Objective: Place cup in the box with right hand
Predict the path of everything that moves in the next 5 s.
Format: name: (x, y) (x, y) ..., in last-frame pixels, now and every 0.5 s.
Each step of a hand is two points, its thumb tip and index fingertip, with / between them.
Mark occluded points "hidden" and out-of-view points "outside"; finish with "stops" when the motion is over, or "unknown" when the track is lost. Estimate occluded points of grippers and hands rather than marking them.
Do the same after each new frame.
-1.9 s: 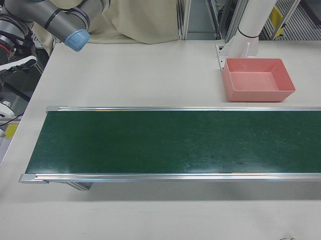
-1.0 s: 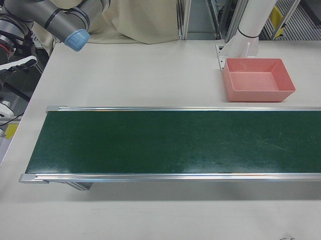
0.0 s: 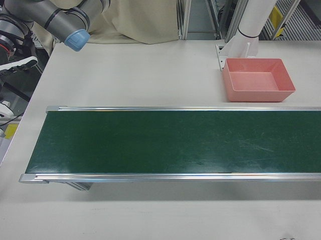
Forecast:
white five-fingered robot hand: (37, 61)/(14, 115) (37, 61)/(14, 115) (37, 61)/(14, 115) (39, 60)/(15, 114) (41, 59)/(17, 113) (42, 59)/(19, 111) (43, 59)/(20, 110) (44, 60)/(21, 111) (46, 60)/(23, 112) (53, 62)/(33, 112) (58, 62)/(43, 113)

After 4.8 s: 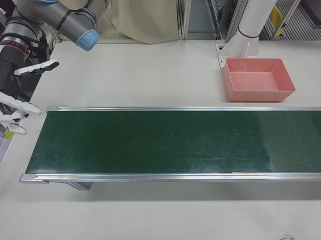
white five-fingered robot hand: (58, 62)/(40, 113) (58, 62)/(48, 113) (58, 62)/(56, 113) (66, 51)/(56, 106) (74, 41)/(57, 100) (80, 44)/(65, 100) (86, 48)/(73, 100) (126, 62)/(121, 111) (171, 82)/(169, 128) (196, 100)/(192, 145) (221, 118)/(214, 161)

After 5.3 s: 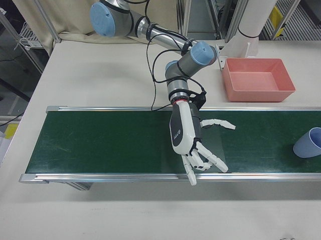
blue plastic cup: (312, 143) (302, 143) (292, 143) (282, 143) (272, 143) (261, 142) (250, 142) (243, 142) (238, 141) (233, 140) (247, 113)
white five-fingered robot hand: (235, 127)/(227, 170) (238, 123)/(232, 168) (241, 118)/(238, 165) (244, 114)/(243, 163) (245, 114)/(244, 163) (245, 116)/(244, 163) (245, 119)/(243, 164) (244, 122)/(241, 163) (244, 125)/(240, 161) (243, 129)/(238, 160) (256, 105)/(258, 131)

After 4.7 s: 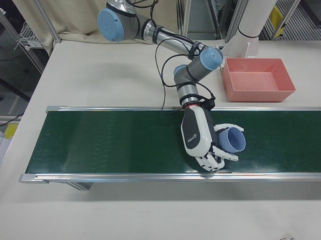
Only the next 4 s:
blue plastic cup: (231, 140) (256, 99) (278, 61) (274, 58) (272, 57) hidden hidden hidden (271, 74)
white five-fingered robot hand: (243, 130)/(238, 159) (263, 91)/(269, 116) (280, 56)/(297, 76) (275, 54)/(289, 69) (270, 52)/(282, 67) (257, 53)/(271, 74) (224, 62)/(232, 88) (190, 72)/(194, 103) (160, 80)/(160, 116)

